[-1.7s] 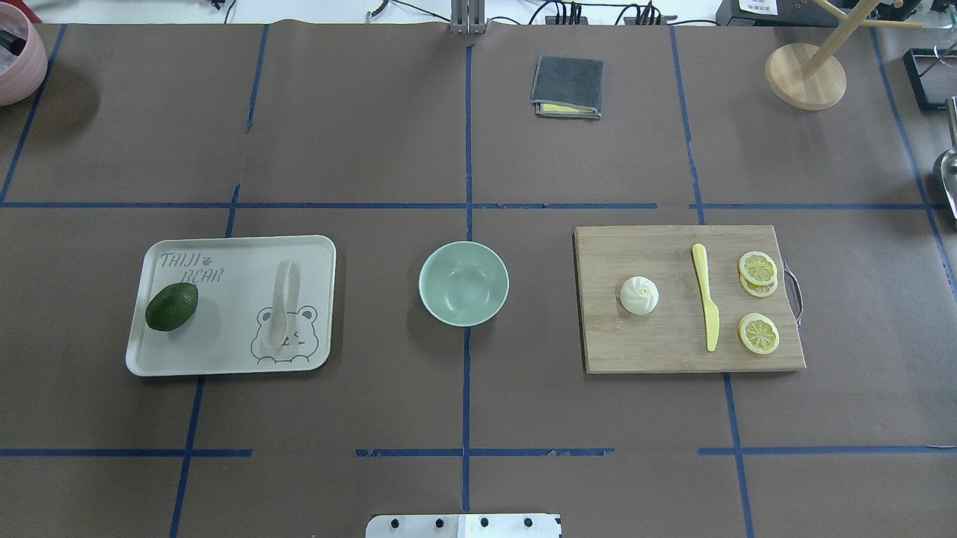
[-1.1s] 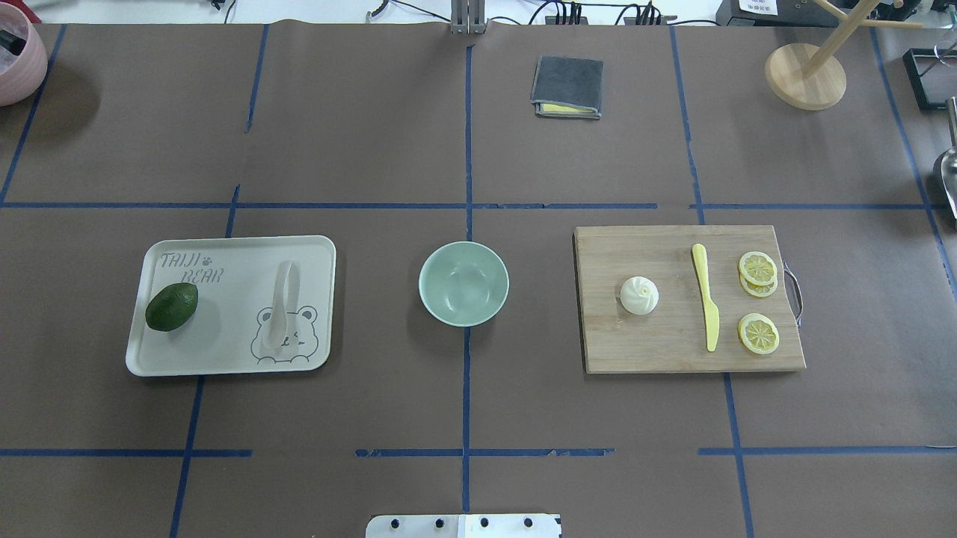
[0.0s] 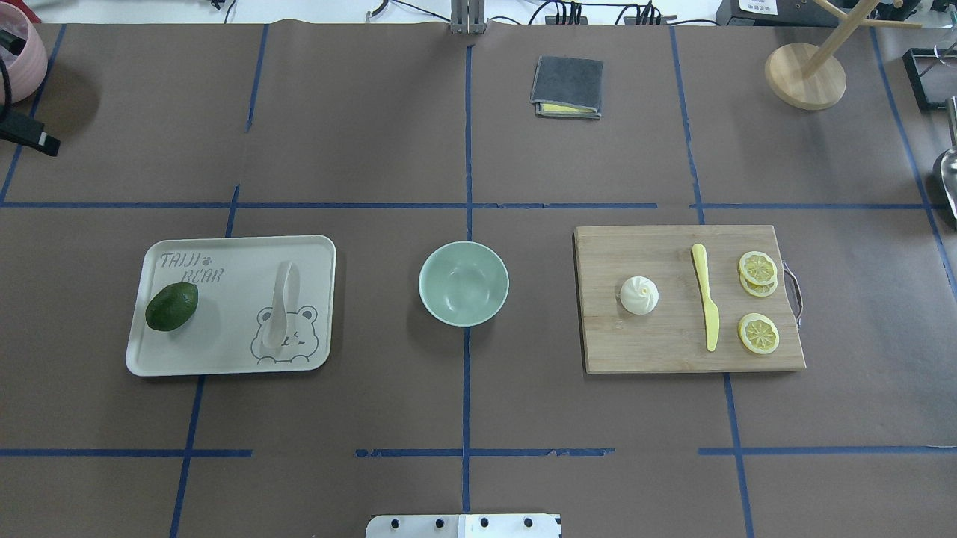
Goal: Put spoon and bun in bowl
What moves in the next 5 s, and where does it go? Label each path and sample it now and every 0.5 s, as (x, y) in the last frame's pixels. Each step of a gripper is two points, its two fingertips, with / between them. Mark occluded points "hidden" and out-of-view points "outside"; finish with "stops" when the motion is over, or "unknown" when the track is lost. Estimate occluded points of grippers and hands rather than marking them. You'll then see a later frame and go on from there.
white soup spoon: (280, 308) (280, 308) (280, 308) (280, 308) (280, 308) (279, 308) (279, 308) (291, 306) (335, 277) (385, 254) (408, 251)
robot's left gripper: (35, 151)/(93, 158) (162, 212)/(219, 211) (232, 264)/(286, 259) (248, 277)/(297, 273) (257, 286)/(299, 283) (265, 287)/(295, 285) (277, 286)/(286, 286) (289, 277)/(299, 276) (334, 240)/(344, 238) (384, 216)/(393, 212) (413, 212)/(422, 207)
robot's right gripper: outside (852, 114)/(906, 124) (781, 124)/(835, 135) (730, 138)/(785, 151) (700, 149)/(755, 164) (679, 150)/(736, 165) (671, 156)/(728, 169) (627, 200)/(685, 210) (618, 263)/(674, 266) (615, 294)/(671, 295) (617, 304)/(666, 304)

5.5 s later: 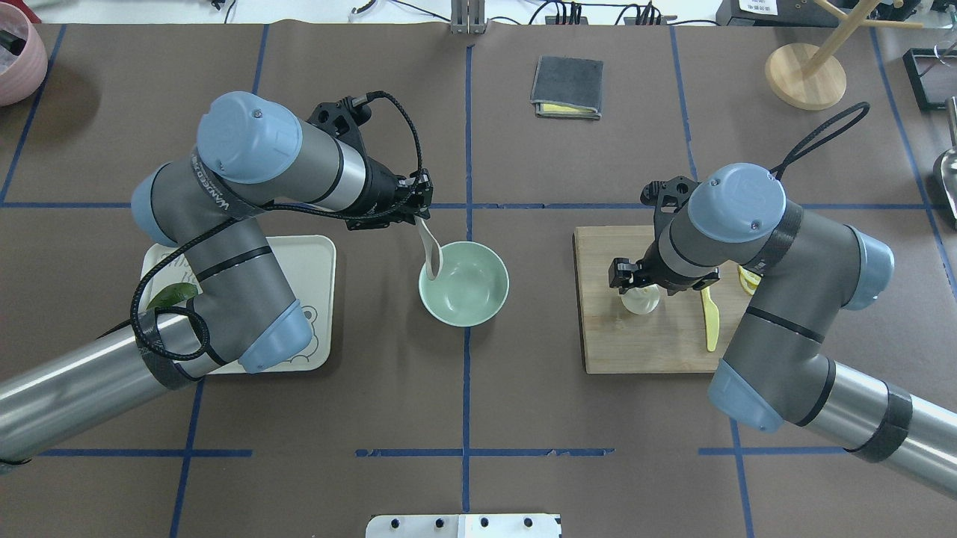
white soup spoon: (431, 248) (436, 254) (458, 258) (469, 265) stops
white steamed bun: (640, 294) (641, 294) (640, 285) (640, 272) (616, 268) (558, 273) (488, 284) (476, 299) stops
robot's left gripper: (416, 217)/(425, 213) (422, 224)/(430, 220) (442, 234)/(451, 230) (446, 231)/(467, 218) (417, 231)/(463, 203) (350, 214)/(404, 197) (262, 166)/(322, 157) (143, 111)/(210, 109) (30, 90)/(102, 103) outside outside
robot's right gripper: (621, 288)/(668, 289) (627, 285)/(655, 286) (634, 278)/(642, 278) (636, 262)/(643, 263) (625, 258)/(631, 258) (555, 260)/(560, 260) (488, 272)/(493, 273) (455, 274)/(478, 275) (430, 264)/(490, 269) (492, 245)/(556, 245) (642, 198)/(709, 184)

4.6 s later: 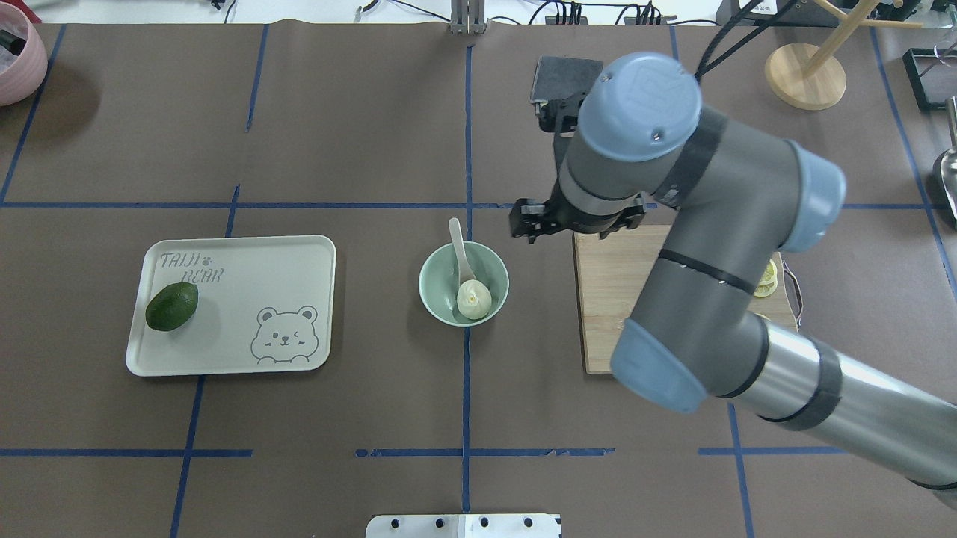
robot's right gripper: (530, 237)/(594, 232) (684, 183)/(751, 168) (857, 167)/(920, 152) outside outside outside stops

